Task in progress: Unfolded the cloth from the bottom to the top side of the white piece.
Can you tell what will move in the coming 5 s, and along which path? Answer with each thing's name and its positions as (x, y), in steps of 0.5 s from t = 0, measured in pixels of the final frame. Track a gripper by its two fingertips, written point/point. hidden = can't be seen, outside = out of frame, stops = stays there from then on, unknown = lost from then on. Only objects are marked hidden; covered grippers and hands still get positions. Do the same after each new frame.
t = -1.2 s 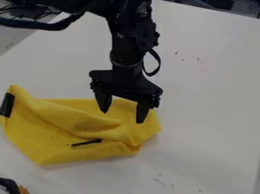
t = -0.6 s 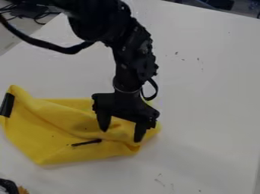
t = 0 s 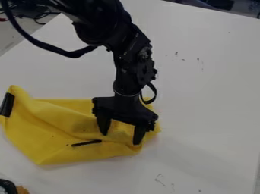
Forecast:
yellow cloth: (75, 127) (75, 127) (74, 127) (76, 128) (77, 128) (77, 128) (76, 127) (79, 120) (83, 112) (84, 110) (84, 108)
black robot gripper: (104, 135)/(136, 145) (105, 130)/(135, 139) (105, 138)/(126, 144) (108, 137)/(126, 141) (105, 134)/(133, 139) (107, 131)/(128, 136) (112, 123)/(122, 125) (118, 95)/(127, 97) (122, 69)/(130, 71) (119, 64)/(132, 67) (117, 55)/(136, 61)

